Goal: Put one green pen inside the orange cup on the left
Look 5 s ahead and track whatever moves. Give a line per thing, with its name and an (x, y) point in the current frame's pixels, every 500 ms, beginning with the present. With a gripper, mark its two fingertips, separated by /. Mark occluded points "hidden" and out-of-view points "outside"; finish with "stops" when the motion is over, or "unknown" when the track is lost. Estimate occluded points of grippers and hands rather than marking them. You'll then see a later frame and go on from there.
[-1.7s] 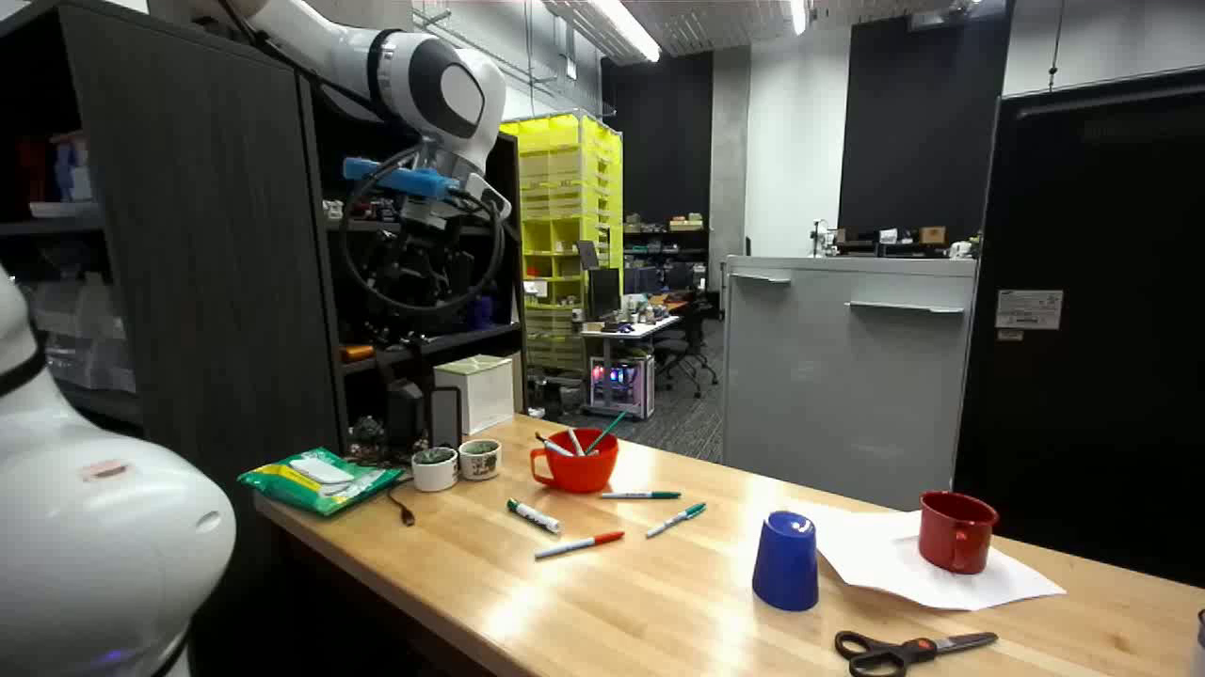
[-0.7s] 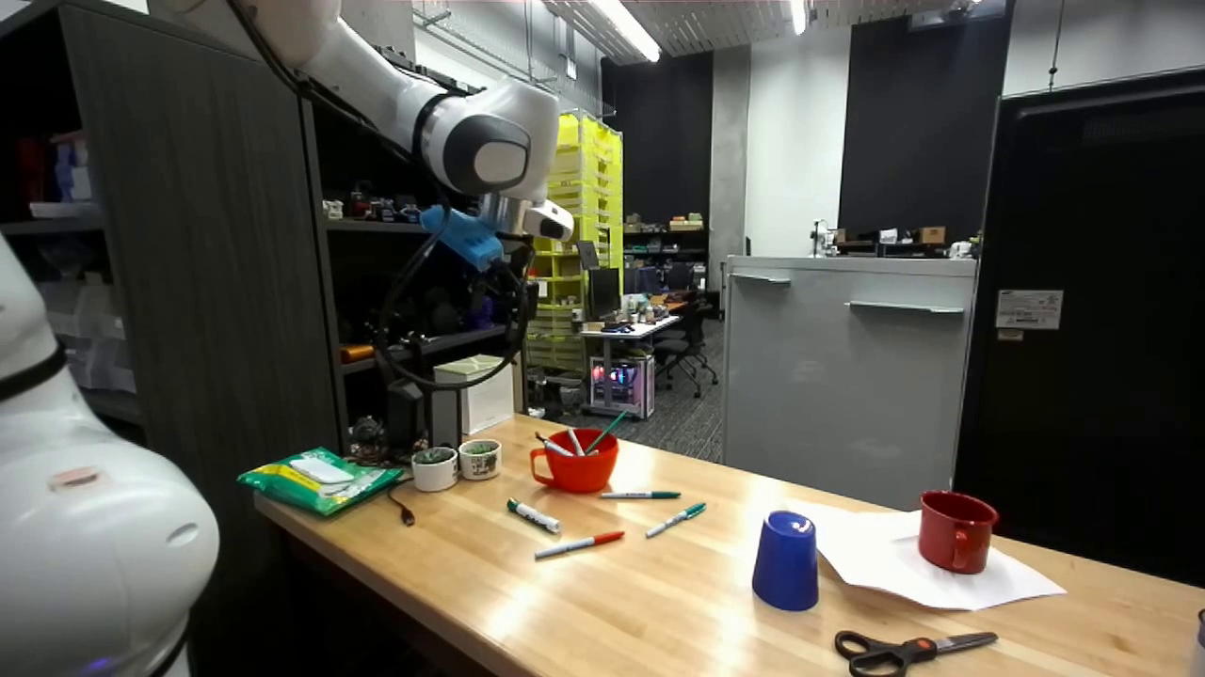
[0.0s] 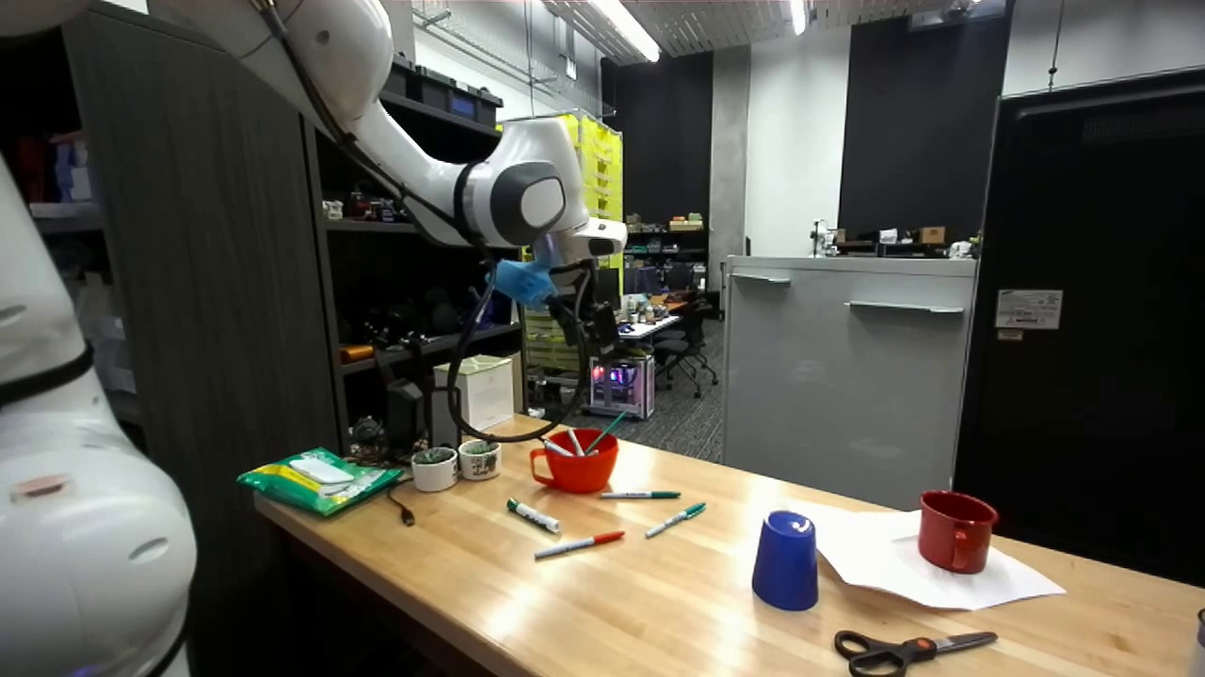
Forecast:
gripper: (606, 364)/(575, 345) (612, 363)/(581, 345) (626, 396)/(597, 377) (644, 437)/(615, 415) (663, 472)/(629, 448) (668, 503)/(633, 478) (669, 508)/(634, 482) (672, 529)/(637, 503) (679, 536)/(643, 511) (684, 539)/(648, 515) (687, 547)/(652, 524)

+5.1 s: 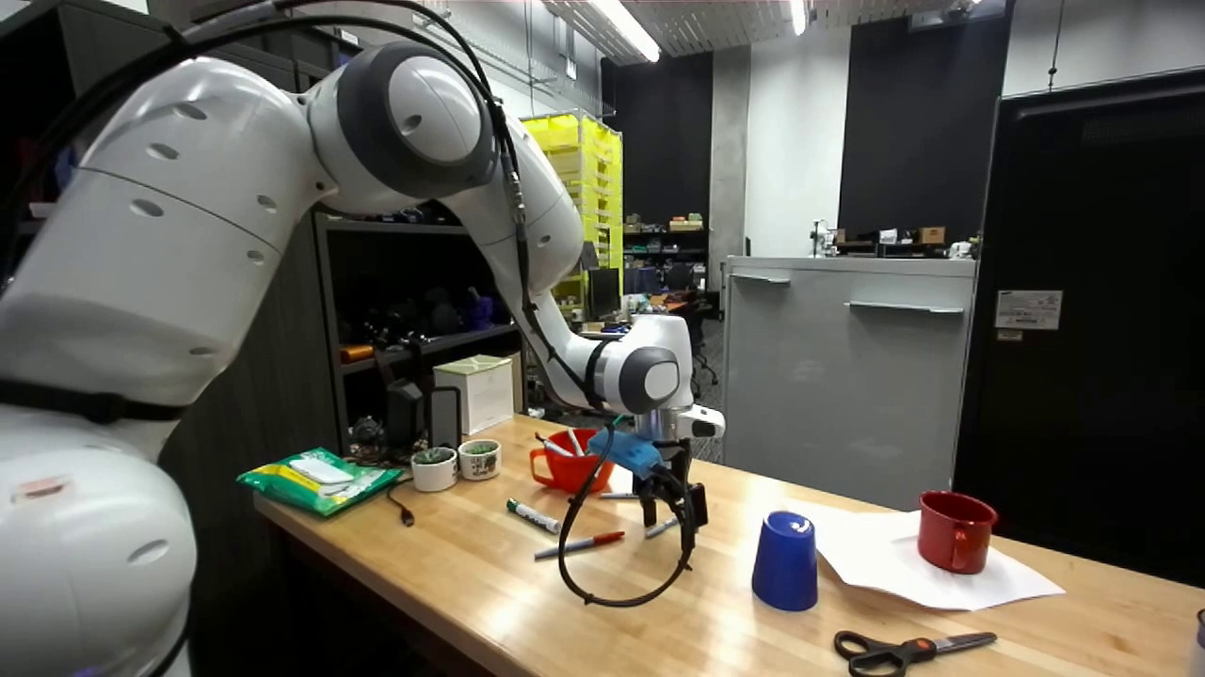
green-capped pen: (676, 519) (681, 523) (679, 516) (667, 493) (655, 470) (631, 448) (611, 433) (600, 426) (592, 431) (588, 427) (587, 420)
gripper: (687, 548)/(652, 525) (679, 539)/(658, 526) (671, 534)/(667, 531) (669, 523)/(665, 520) (649, 486)/(644, 484) (626, 458)/(622, 457) (612, 441)/(608, 440) (600, 435)/(596, 435) (585, 444)/(581, 443) stops

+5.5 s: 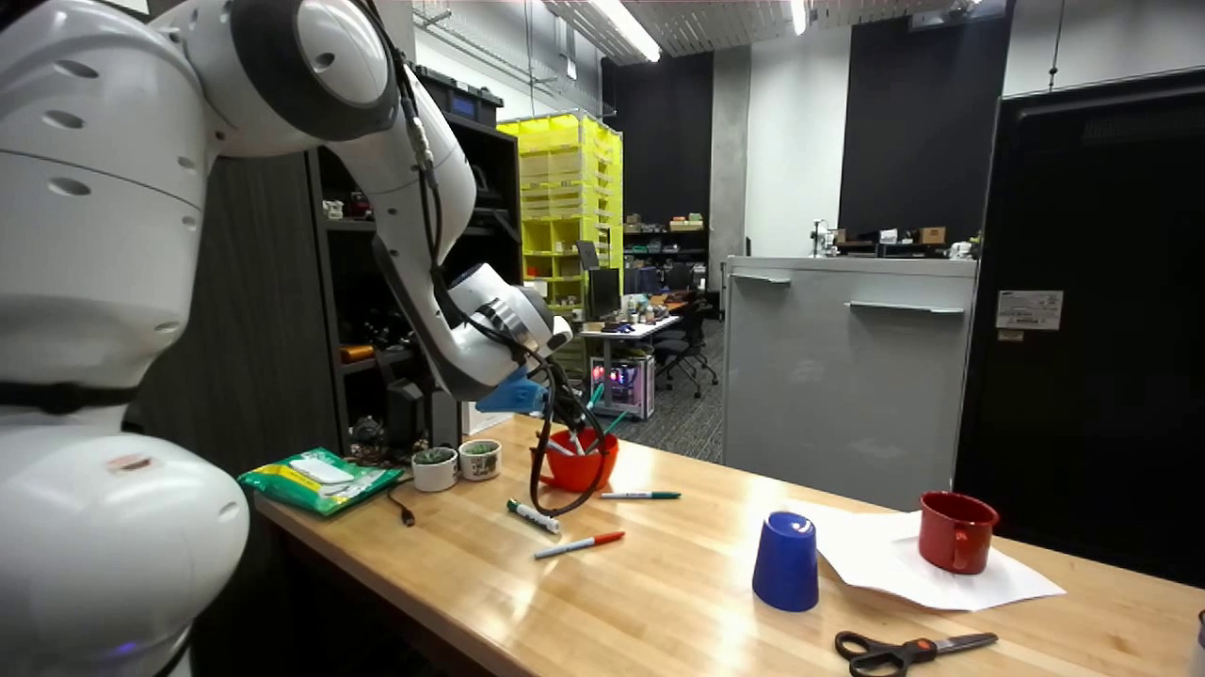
green-capped pen: (586, 414) (593, 423) (601, 433) (606, 439) (602, 444) (593, 445) stops
gripper: (582, 427)/(578, 427) (594, 432)/(589, 432) (603, 447)/(599, 446) (605, 447)/(601, 447) (608, 453)/(588, 451) (608, 452)/(572, 449) (600, 447)/(564, 445) (601, 438)/(564, 435) (598, 441)/(559, 435) (593, 436)/(549, 430) (588, 435)/(541, 430)

